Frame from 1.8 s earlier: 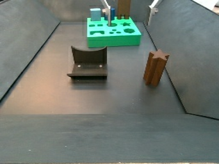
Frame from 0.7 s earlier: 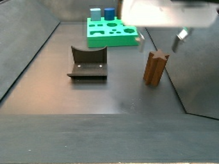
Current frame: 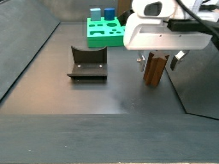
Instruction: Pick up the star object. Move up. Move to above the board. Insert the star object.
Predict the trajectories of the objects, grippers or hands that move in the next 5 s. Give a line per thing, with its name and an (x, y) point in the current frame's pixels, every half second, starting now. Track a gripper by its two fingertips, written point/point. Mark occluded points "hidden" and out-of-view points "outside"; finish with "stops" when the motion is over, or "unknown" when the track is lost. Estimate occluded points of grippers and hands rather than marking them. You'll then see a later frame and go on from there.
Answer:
brown star-shaped peg: (156, 68) (156, 68) (156, 69) (158, 62) (161, 56) (162, 39) (163, 21) (165, 1) (150, 0) hidden hidden
gripper: (143, 69)/(170, 69) (152, 69)/(164, 69) (151, 69)/(163, 69) (151, 68)/(163, 68) (155, 58)/(167, 58) (156, 46)/(169, 45) (157, 19)/(172, 18) outside outside outside outside

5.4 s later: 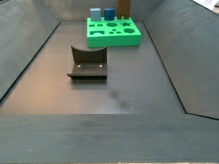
brown star-shaped peg: hidden hidden (126, 0) (127, 0) (126, 5) (126, 11) (127, 13) stops
gripper: outside outside outside outside (123, 2)/(131, 3) (122, 7)/(130, 9) (123, 11)/(130, 13) (124, 11)/(130, 13) (124, 11)/(130, 13) (124, 11)/(130, 13) (121, 11)/(126, 13)

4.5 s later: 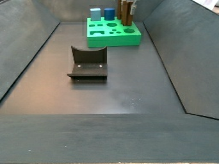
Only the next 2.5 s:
gripper: (124, 11)/(130, 13) (121, 11)/(126, 13) (122, 11)/(127, 13) (123, 12)/(128, 14) (125, 12)/(130, 14) (126, 16)/(130, 18)

